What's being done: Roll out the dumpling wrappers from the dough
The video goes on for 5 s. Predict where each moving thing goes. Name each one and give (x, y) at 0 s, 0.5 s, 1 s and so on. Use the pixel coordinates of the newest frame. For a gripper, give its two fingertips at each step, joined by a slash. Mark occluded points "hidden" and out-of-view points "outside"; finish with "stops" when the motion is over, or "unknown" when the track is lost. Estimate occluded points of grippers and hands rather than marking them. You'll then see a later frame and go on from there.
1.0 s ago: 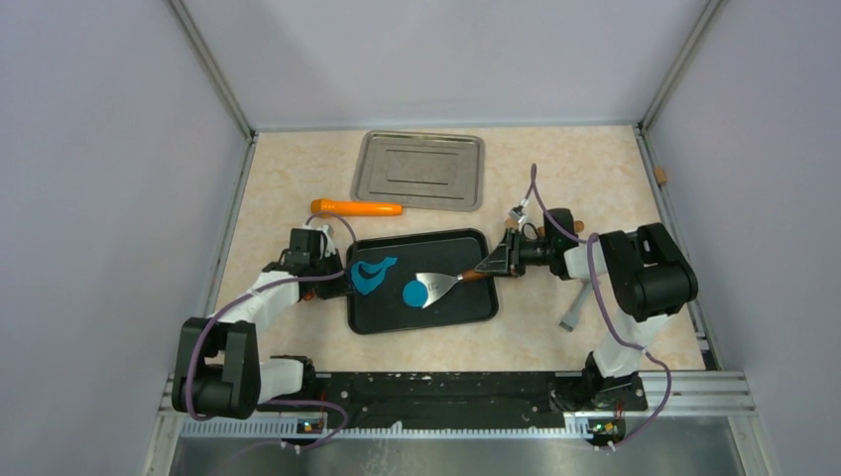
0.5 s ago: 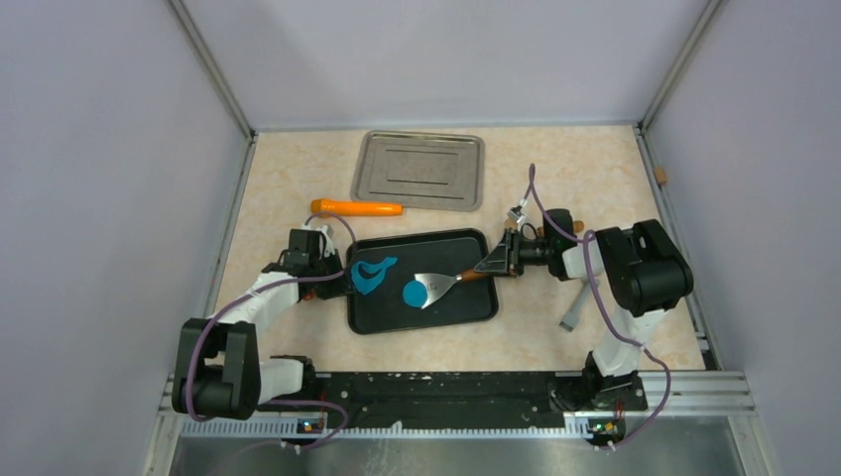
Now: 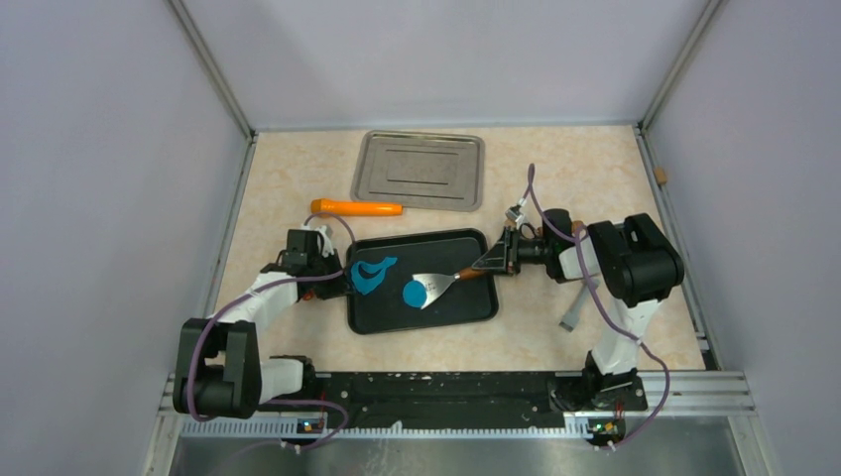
blue dough disc: (414, 293) (410, 296) (424, 239) (448, 190) (450, 176) (455, 184) (458, 190) (469, 189) (474, 189) stops
metal scraper with wooden handle: (449, 281) (446, 281) (460, 226) (478, 182) (482, 169) (484, 173) (487, 175) (498, 169) (508, 158) (519, 149) (557, 169)
robot's left gripper: (354, 290)/(354, 290) (353, 290)/(353, 290) (358, 278)/(359, 278) (344, 249)/(363, 252) (336, 233)/(356, 240) (335, 232)/(355, 240) (334, 233)/(356, 241) (337, 229)/(358, 235) (338, 226)/(359, 233) (339, 223)/(360, 230) (345, 216)/(365, 223)
robot's right gripper: (472, 266)/(474, 268) (469, 264)/(470, 267) (486, 209)/(488, 212) (504, 169)/(505, 173) (506, 158)/(508, 162) (508, 175)/(512, 179) (504, 163)/(509, 165) (511, 155)/(518, 156) (516, 149)/(524, 149) (532, 132)/(539, 132) (606, 174)/(609, 179)

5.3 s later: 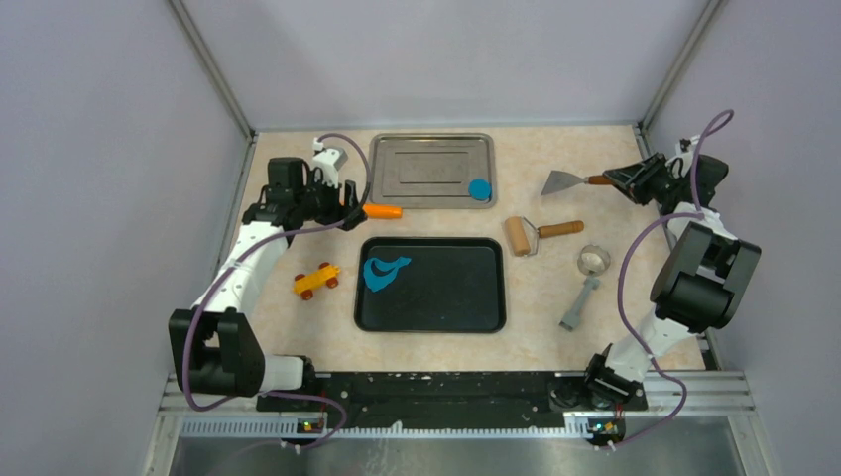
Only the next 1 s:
metal scraper with wooden handle: (578, 181) (580, 194) (581, 208)
robot's right gripper: (607, 174)/(610, 179) (605, 190)/(608, 196) (613, 207)/(632, 226)

